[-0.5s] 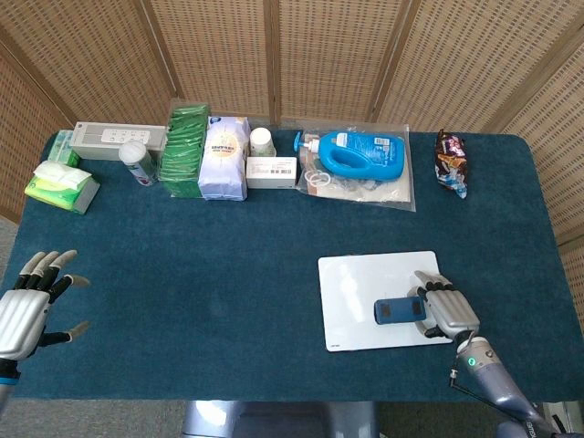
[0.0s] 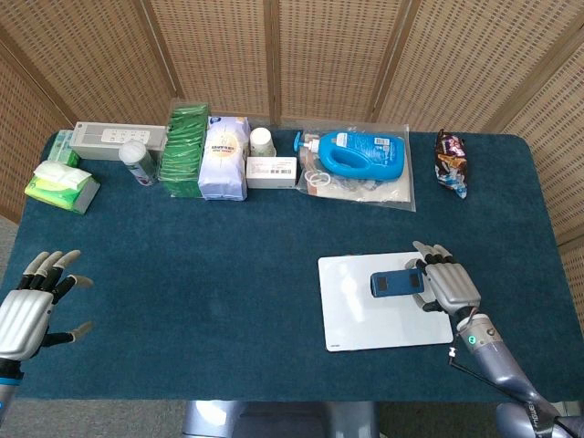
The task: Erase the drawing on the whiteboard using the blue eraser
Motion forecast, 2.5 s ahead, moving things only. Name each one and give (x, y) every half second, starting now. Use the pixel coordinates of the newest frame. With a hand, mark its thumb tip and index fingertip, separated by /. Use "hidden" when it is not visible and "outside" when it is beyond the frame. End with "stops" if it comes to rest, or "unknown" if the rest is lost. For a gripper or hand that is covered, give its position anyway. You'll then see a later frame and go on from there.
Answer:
blue eraser: (397, 283) (402, 270) (408, 263) stops
left robot hand: (91, 324)/(92, 284) (92, 324)/(93, 284) (92, 324)/(93, 283) (90, 324)/(90, 283) (78, 330)/(76, 290) (75, 340)/(71, 300)
right robot hand: (413, 293)/(406, 266) (418, 280)/(411, 254) (432, 270)/(428, 228) (451, 265)/(450, 220) (483, 273)/(483, 239) (515, 305)/(516, 274)

